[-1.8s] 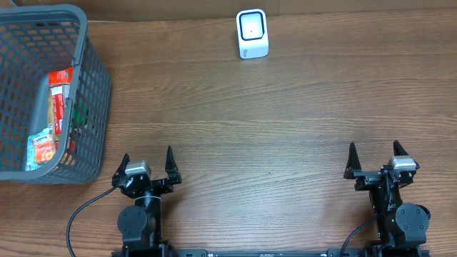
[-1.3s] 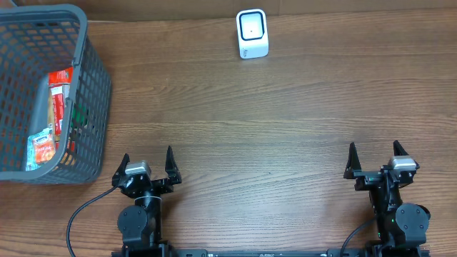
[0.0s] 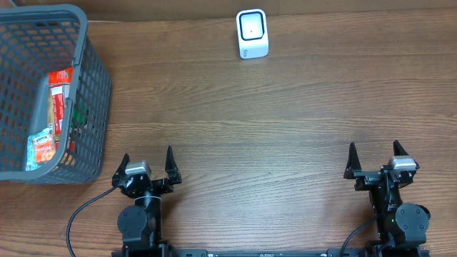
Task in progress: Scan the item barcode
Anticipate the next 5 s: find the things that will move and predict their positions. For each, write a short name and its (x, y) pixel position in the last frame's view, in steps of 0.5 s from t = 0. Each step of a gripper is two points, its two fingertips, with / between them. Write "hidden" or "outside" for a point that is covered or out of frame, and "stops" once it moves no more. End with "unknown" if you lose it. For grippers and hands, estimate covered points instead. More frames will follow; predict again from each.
robot's left gripper: (130, 155)/(166, 149) (130, 155)/(166, 149) (130, 155)/(166, 149) (130, 155)/(166, 149) (130, 155)/(166, 149) (133, 154)/(170, 150) (152, 158)/(189, 163) (138, 139)/(182, 146) (120, 81)/(165, 78) (42, 88)/(80, 60) (21, 126)/(50, 94)

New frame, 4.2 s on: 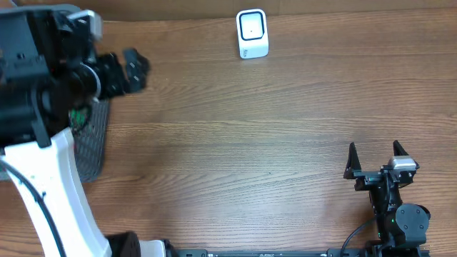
small jar with green lid: (77, 118) (77, 118) (77, 118) (77, 118) (77, 118) (77, 118) (77, 118) hidden hidden (39, 84) hidden
robot's left gripper: (101, 75)/(145, 64) (30, 106)/(63, 75) (20, 132)/(46, 100) (52, 133)/(74, 105) (62, 126)/(83, 99) (66, 129)/(91, 107) (72, 131)/(94, 111) (81, 130)/(96, 117) (60, 112)/(75, 99) (25, 85)/(41, 68) (28, 59)/(49, 40)

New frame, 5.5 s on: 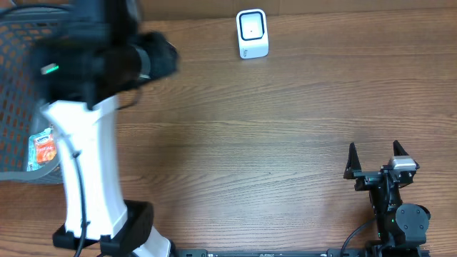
small jar with green lid: hidden (249, 116) (276, 131) (281, 135) stops
robot's left gripper: (154, 69)/(177, 59) (240, 120)/(257, 110) (274, 142)/(288, 131) (273, 145)/(291, 133) (263, 134)/(293, 119) (224, 62)/(266, 60) (73, 38)/(119, 20) (24, 111)/(62, 85) (9, 146)/(37, 114) (32, 156)/(58, 128) (34, 160)/(60, 134)

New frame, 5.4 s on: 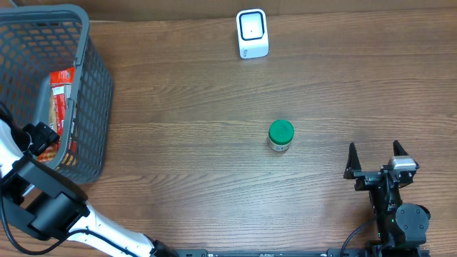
small orange packet: (45, 148) (43, 148) (42, 148) (41, 148) hidden hidden hidden (34, 104) (169, 110) (227, 134) (237, 138)
robot's left gripper: (30, 171)/(55, 145) (33, 168)/(57, 146) (32, 161)/(45, 150) (26, 162)/(41, 150) (25, 167)/(46, 151) (38, 161)/(39, 160) outside/(1, 138) (23, 83)/(24, 82) (178, 89)/(180, 89) (232, 134)/(241, 132) (226, 132)/(244, 129)

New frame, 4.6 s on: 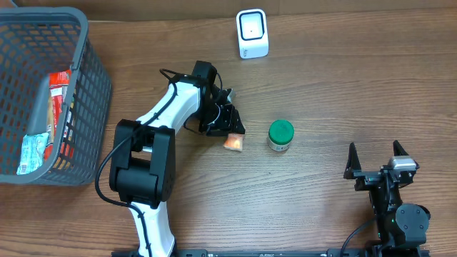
robot's left gripper: (230, 134)/(242, 132) (225, 127)/(245, 124) (242, 128)/(246, 128) (247, 129)/(254, 130) (247, 131)/(253, 132) (246, 137)/(250, 138) (242, 140)/(249, 142) (241, 134)/(250, 136) (221, 127)/(234, 128) (223, 129)/(235, 129) (217, 139)/(228, 139)

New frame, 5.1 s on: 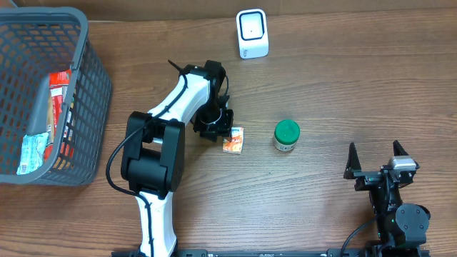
small orange packet: (233, 140) (233, 139) (229, 138) (229, 138) (229, 138) (229, 138) (229, 138) (229, 138) (229, 138) (219, 137) (204, 137)
robot's left gripper: (219, 141)/(229, 141) (229, 141)/(229, 141) (205, 123)/(205, 123) (204, 123)/(227, 124) (219, 136)/(220, 136) (208, 138)/(228, 138) (214, 136)/(228, 136) (218, 137)/(226, 137) (221, 140)/(228, 140) (218, 141)/(218, 141) (195, 138)/(195, 138)

